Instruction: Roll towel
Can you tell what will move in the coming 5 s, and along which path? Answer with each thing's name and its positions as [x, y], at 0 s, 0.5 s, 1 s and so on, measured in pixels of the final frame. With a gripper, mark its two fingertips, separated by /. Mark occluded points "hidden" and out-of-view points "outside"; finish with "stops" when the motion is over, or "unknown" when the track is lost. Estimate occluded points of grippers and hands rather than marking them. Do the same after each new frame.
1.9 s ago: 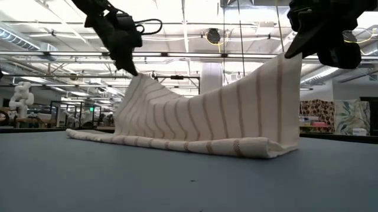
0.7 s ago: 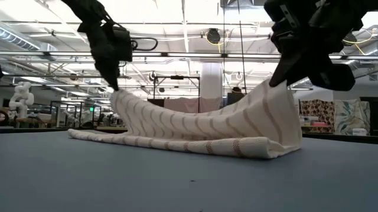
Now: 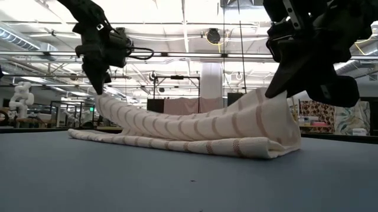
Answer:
cream towel with brown stripes: [201, 128] [201, 127] [202, 128] [202, 128] [203, 130] [205, 130] [204, 131] [197, 132] [190, 133] stops
robot's left gripper: [99, 93]/[99, 93] [99, 94]/[99, 94] [81, 108]/[81, 107] [83, 115]/[82, 113] [104, 110]/[103, 107] [138, 120]/[140, 118] [149, 128]/[151, 123] [124, 77]/[124, 77] [80, 86]/[75, 82] [106, 101]/[106, 98] [108, 123]/[111, 119]
robot's right gripper: [270, 100]/[271, 100] [269, 98]/[269, 98] [267, 92]/[268, 92] [268, 91]/[269, 92] [268, 92]/[269, 92] [271, 92]/[271, 92] [274, 92]/[274, 93] [280, 101]/[280, 101] [290, 114]/[290, 114] stops

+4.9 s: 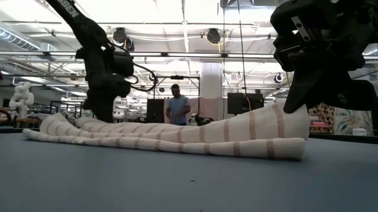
cream towel with brown stripes: [189, 134] [184, 131] [179, 128] [185, 134] [185, 134] [185, 133] [185, 132] [185, 131] [188, 133] [202, 135] [215, 136]
robot's left gripper: [105, 124]/[109, 121] [82, 95]/[82, 94] [69, 87]/[67, 85] [55, 110]/[57, 105] [47, 123]/[53, 120] [49, 118]/[49, 118] [76, 56]/[76, 56] [112, 81]/[112, 81] [75, 118]/[77, 118] [77, 121]/[79, 119] [98, 126]/[100, 123]
robot's right gripper: [289, 114]/[289, 115] [288, 114]/[289, 115] [289, 114]/[289, 115] [290, 116]/[291, 116] [290, 115]/[290, 115] [296, 115]/[296, 116] [296, 116]/[297, 116] [296, 115]/[296, 116] [295, 112]/[296, 113] [310, 107]/[310, 107] [325, 104]/[325, 106]

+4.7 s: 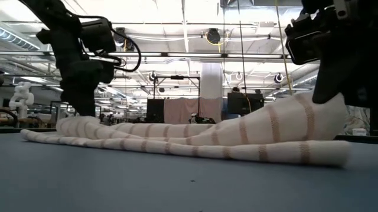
cream towel with brown stripes: [210, 135] [218, 137] [226, 138] [233, 139] stops
robot's left gripper: [90, 120]/[93, 117] [105, 123]/[105, 123] [108, 111]/[108, 111] [106, 123]/[106, 123] [121, 96]/[124, 91] [142, 57]/[143, 45] [154, 61]/[155, 46] [168, 66]/[169, 55] [174, 66]/[175, 57] [182, 64]/[181, 58] [192, 14]/[190, 1]
robot's right gripper: [320, 106]/[321, 106] [328, 94]/[330, 102] [353, 91]/[353, 93] outside outside [357, 133]/[360, 138] [356, 111]/[356, 116] outside outside [362, 122]/[348, 122] outside

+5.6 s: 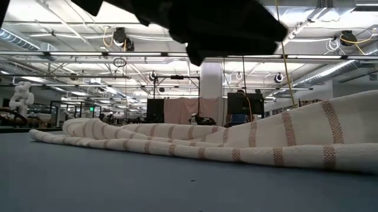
robot's left gripper: [276, 49]/[285, 36] [301, 83]/[316, 76] [306, 88]/[315, 86] [316, 101]/[325, 100] [307, 102]/[316, 102] [317, 77]/[347, 71] [318, 105]/[340, 112] [332, 104]/[341, 107] [335, 106]/[336, 106] stops
robot's right gripper: outside outside/[366, 127] outside [357, 118]/[357, 118] [360, 90]/[359, 90] [359, 92]/[359, 92] [361, 92]/[361, 92] [364, 93]/[364, 93] outside outside/[350, 98] [372, 104]/[339, 104]

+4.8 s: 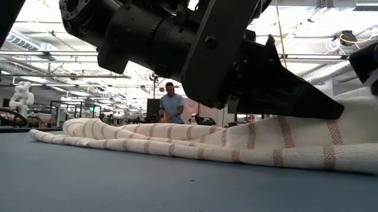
robot's left gripper: [335, 106]/[336, 106] [334, 106]/[336, 106] [335, 107]/[337, 107] [250, 47]/[253, 43] [140, 65]/[137, 67] [120, 112]/[114, 116] [110, 125]/[102, 129] [73, 116]/[60, 110] [88, 109]/[85, 109] [105, 117]/[102, 117] [102, 128]/[98, 129]
robot's right gripper: outside/[353, 110] [367, 106]/[339, 105] [354, 110]/[346, 110] [354, 112]/[352, 112] [354, 112]/[352, 112] [366, 119]/[364, 119] [366, 119]/[364, 119] [355, 117]/[353, 117] stops

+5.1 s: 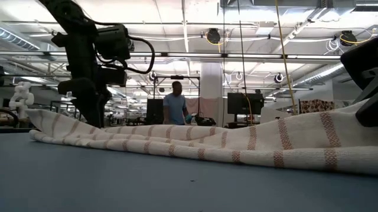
robot's left gripper: [101, 128]/[98, 129] [101, 128]/[100, 128] [103, 130]/[100, 132] [99, 134]/[98, 135] [100, 133]/[97, 135] [103, 131]/[103, 131] [106, 125]/[103, 126] [104, 125]/[104, 125] [102, 109]/[101, 109] [96, 128]/[91, 130] [103, 124]/[102, 125]
robot's right gripper: [353, 118]/[351, 118] [353, 118]/[351, 118] [353, 118]/[351, 118] [353, 118]/[351, 118] [353, 118]/[351, 118] [353, 118]/[351, 118] [351, 118]/[349, 117] [351, 118]/[350, 118] [347, 117]/[345, 117] stops

